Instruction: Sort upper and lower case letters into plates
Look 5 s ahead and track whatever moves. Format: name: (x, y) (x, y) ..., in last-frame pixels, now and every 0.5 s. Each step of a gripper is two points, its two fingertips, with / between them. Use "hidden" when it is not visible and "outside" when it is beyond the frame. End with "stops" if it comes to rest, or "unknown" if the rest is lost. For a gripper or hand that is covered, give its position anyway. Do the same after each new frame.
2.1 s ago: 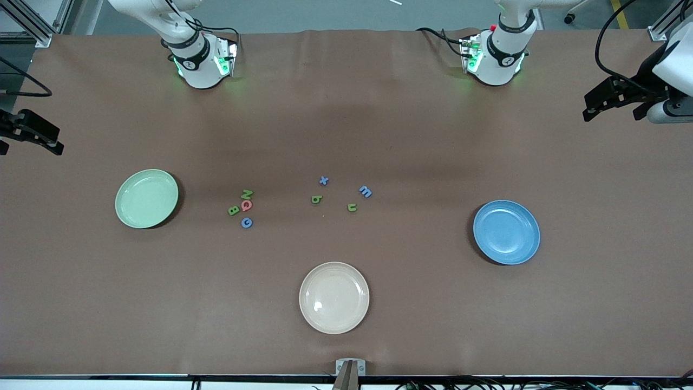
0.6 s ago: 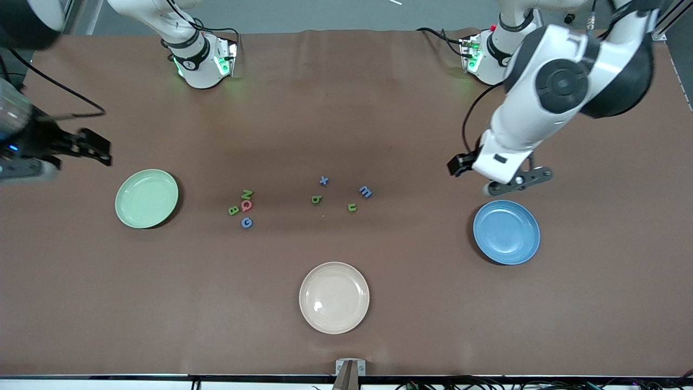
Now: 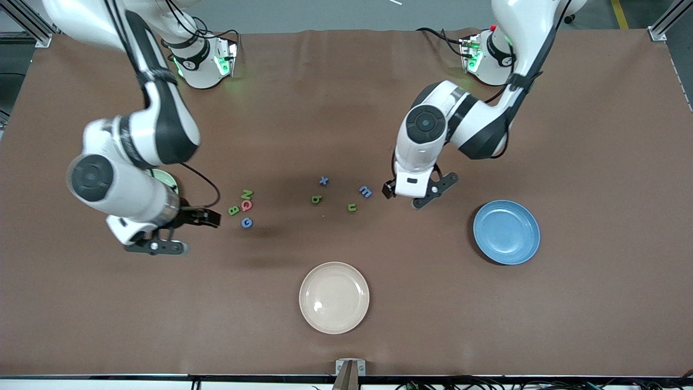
robot's left gripper: (394, 194)/(419, 176) (370, 197)/(388, 181) (361, 197)/(376, 184) (360, 197)/(374, 185) (361, 197)/(373, 186) (362, 195)/(372, 187) (364, 197)/(370, 192) (407, 224)/(414, 218) (478, 235)/(485, 230) (517, 237)/(524, 232) (514, 235)/(524, 227)
robot's right gripper: (181, 222)/(214, 224) (215, 230)/(246, 233) (220, 226)/(250, 228) (233, 221)/(260, 225) (246, 219)/(273, 224) (234, 224)/(260, 228) (238, 223)/(262, 227) (240, 225)/(258, 227) (244, 226)/(254, 227) (243, 226)/(253, 227) (207, 217)/(217, 217)

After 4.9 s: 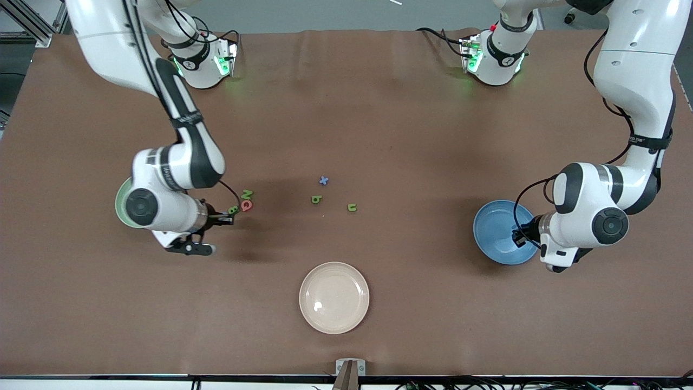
robot's left gripper: (516, 234)/(523, 228) (497, 240)/(520, 225) (425, 226)/(451, 211) (375, 218)/(399, 213) (355, 212)/(375, 208) (345, 208)/(363, 205) (344, 208)/(360, 205) (345, 208)/(358, 206) (354, 216)/(362, 214) (415, 236)/(423, 232) (483, 224)/(491, 220)
robot's right gripper: (220, 220)/(230, 221) (173, 202)/(183, 202) (140, 195)/(150, 193) (130, 196)/(140, 194) (138, 193)/(148, 192) (145, 189)/(155, 188) (144, 189)/(163, 185) (161, 191)/(187, 199) (201, 196)/(213, 220) (221, 203)/(232, 227) (234, 206)/(243, 224)

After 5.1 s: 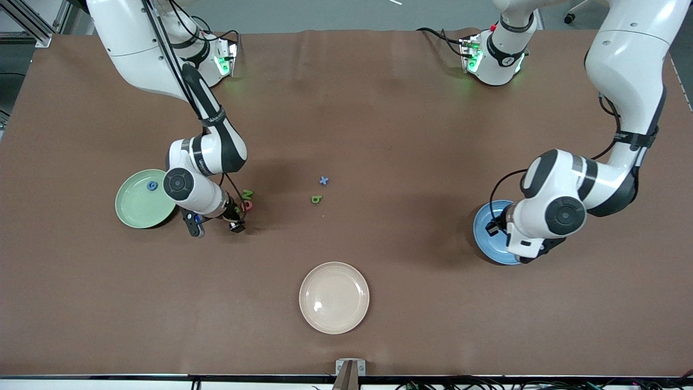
robot's left gripper: (494, 222)/(502, 218) (495, 223)/(506, 217) (476, 224)/(502, 211) (413, 204)/(440, 190) (353, 184)/(378, 173) (327, 184)/(347, 174) (321, 189)/(335, 174) (318, 189)/(330, 174) stops
robot's right gripper: (235, 207)/(242, 223) (235, 208)/(240, 219) (236, 209)/(239, 217) (223, 205)/(227, 211) (181, 191)/(186, 196) (147, 196)/(153, 199) (158, 198)/(163, 201) (155, 189)/(170, 197) (170, 183)/(194, 196) (204, 192)/(228, 205) (226, 201)/(252, 209)

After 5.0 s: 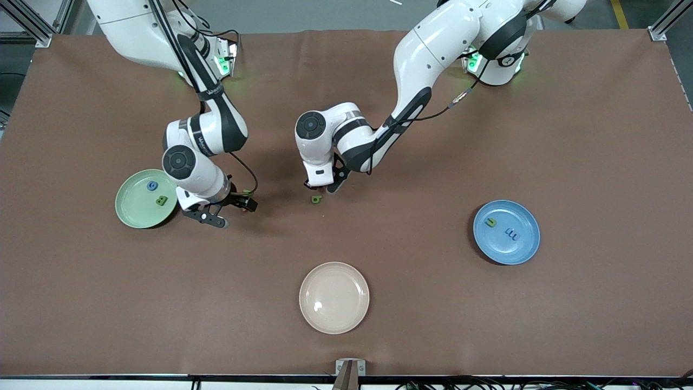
robot's left gripper: (319, 185)/(326, 176) (324, 190)/(328, 183) (358, 218)/(362, 211) (422, 247)/(427, 239) (477, 254)/(482, 246) (505, 241)/(510, 234) (496, 243)/(510, 221) (432, 227)/(454, 205) (362, 206)/(389, 192) (331, 219)/(353, 204) (320, 222)/(331, 202)
robot's right gripper: (226, 201)/(252, 209) (233, 204)/(259, 208) (236, 204)/(262, 205) (241, 205)/(265, 206) (239, 207)/(262, 207) (244, 209)/(257, 209) (246, 209)/(256, 209) (231, 208)/(242, 209) (185, 200)/(195, 198) (148, 193)/(158, 191) (133, 197)/(143, 195)

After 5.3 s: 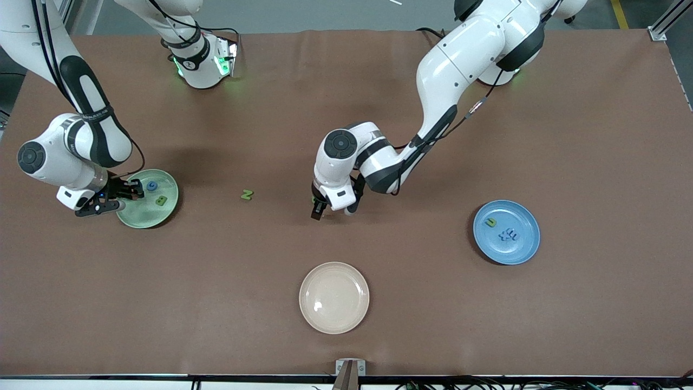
robot's left gripper: (316, 216)/(324, 195) (312, 207)/(318, 188) (312, 206)/(317, 190) (312, 206)/(316, 191) (312, 206)/(315, 194) (312, 204)/(314, 196) (314, 210)/(316, 203) (348, 224)/(350, 215) (409, 222)/(414, 214) (479, 221)/(485, 213) (524, 224)/(529, 217)
robot's right gripper: (132, 197)/(142, 195) (131, 197)/(142, 195) (125, 199)/(151, 192) (165, 194)/(192, 194) (226, 192)/(252, 197) (235, 196)/(260, 201) (238, 198)/(256, 202) (242, 199)/(252, 201) (238, 199)/(248, 201) (183, 205)/(193, 205) (120, 210)/(131, 209)

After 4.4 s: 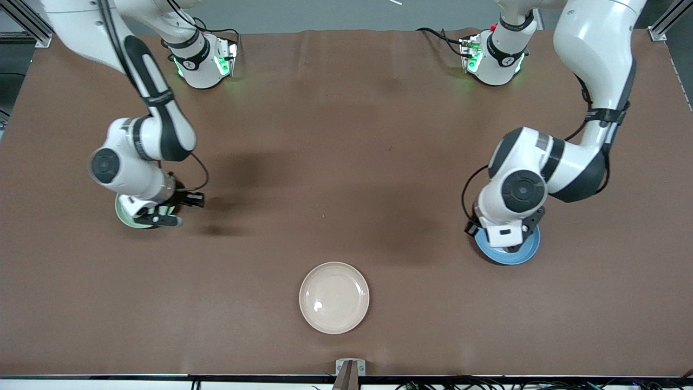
robot's left gripper: (473, 221)/(478, 213) (519, 224)/(525, 217) (522, 227)/(533, 213) (529, 238)/(551, 214) (562, 231)/(596, 213) (614, 204)/(660, 197) (624, 174)/(674, 166) (613, 151)/(663, 147) (613, 126)/(660, 123) (607, 117)/(654, 116) (603, 117)/(650, 116)
robot's right gripper: (193, 204)/(203, 205) (125, 210)/(136, 209) (123, 216)/(134, 214) (133, 214)/(143, 213) (136, 215)/(152, 213) (115, 199)/(143, 198) (82, 161)/(119, 161) (26, 135)/(70, 135) (19, 129)/(65, 129) stops

